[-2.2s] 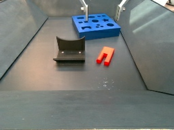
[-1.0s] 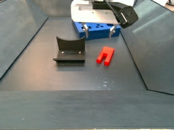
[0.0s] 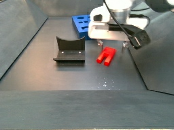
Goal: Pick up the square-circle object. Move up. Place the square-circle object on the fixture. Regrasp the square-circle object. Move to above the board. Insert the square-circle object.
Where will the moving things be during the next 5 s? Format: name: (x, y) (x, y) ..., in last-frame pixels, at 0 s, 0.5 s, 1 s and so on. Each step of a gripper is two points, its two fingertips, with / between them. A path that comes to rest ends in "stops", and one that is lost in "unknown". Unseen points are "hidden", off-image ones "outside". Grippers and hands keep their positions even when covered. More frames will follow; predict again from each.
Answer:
red two-pronged square-circle peg: (107, 56) (108, 56) (108, 56) (108, 56) (109, 56) (110, 57) (110, 57) (111, 58) (112, 58) (112, 58) (112, 54)
gripper: (102, 50)/(120, 52) (103, 51)/(121, 53) (104, 51)/(121, 55) (105, 50)/(122, 56) (108, 51)/(125, 57) (108, 51)/(126, 57) (108, 51)/(125, 57) (108, 51)/(125, 58) (113, 53)/(120, 55) (112, 51)/(120, 54) (113, 50)/(120, 53)

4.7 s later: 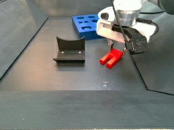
red two-pronged square-circle peg: (112, 58) (113, 52) (114, 44) (117, 32) (118, 21) (112, 15) (104, 14) (93, 15) (83, 18) (74, 22) (70, 27)
gripper: (113, 52)/(120, 54) (113, 48)/(121, 51) (115, 39)/(124, 42) (117, 28)/(127, 30) (120, 14)/(131, 16) (109, 12)/(120, 13) (99, 11)/(109, 12) (88, 10)/(98, 11) (79, 12)/(89, 13) (69, 12)/(80, 13) (65, 14)/(75, 14)

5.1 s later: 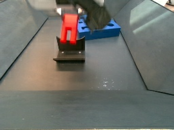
red two-pronged square-circle peg: (70, 28) (70, 44) (70, 46) stops
gripper: (65, 18)/(75, 18) (66, 35)/(75, 34) (65, 37)/(74, 37) (60, 36)/(79, 36) (56, 21)/(78, 20) (56, 7)/(78, 5) (57, 4)/(80, 2) (57, 6)/(80, 3) (57, 6)/(80, 3) (57, 5)/(81, 3) (57, 4)/(81, 3)

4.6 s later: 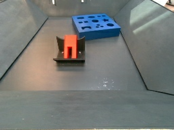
red two-pronged square-circle peg: (70, 46) (70, 46) (70, 46) (70, 46) (70, 46) (70, 46) (70, 45) (68, 36) (66, 19) hidden hidden
gripper: (57, 5)/(81, 3) (57, 3)/(81, 3) (57, 5)/(81, 4) (61, 26)/(83, 24) (62, 38)/(82, 36) (62, 45)/(81, 43) (67, 44)/(76, 43) (64, 33)/(74, 32) (61, 15)/(72, 15) outside outside

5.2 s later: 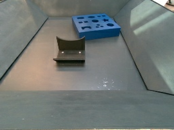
red two-pronged square-circle peg: hidden hidden hidden hidden hidden hidden (98, 0) (98, 0) (99, 0) (100, 1) (101, 2)
gripper: outside outside outside outside outside outside outside outside outside outside (98, 0)/outside

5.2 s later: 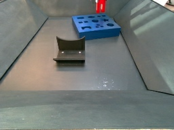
red two-pronged square-circle peg: (101, 3) (101, 4) (100, 5) (100, 7) (101, 7) (101, 7) (102, 7) (101, 8) (101, 9) (99, 11) (99, 13)
gripper: (98, 1)/outside (99, 3)/(104, 1) (97, 3)/(103, 2) (97, 6)/(102, 5) (99, 6)/(104, 5) (99, 5)/(104, 4) (99, 6)/(105, 4) (99, 7)/(104, 5) (99, 7)/(105, 6) (98, 9)/(103, 8) (96, 11)/(102, 10)

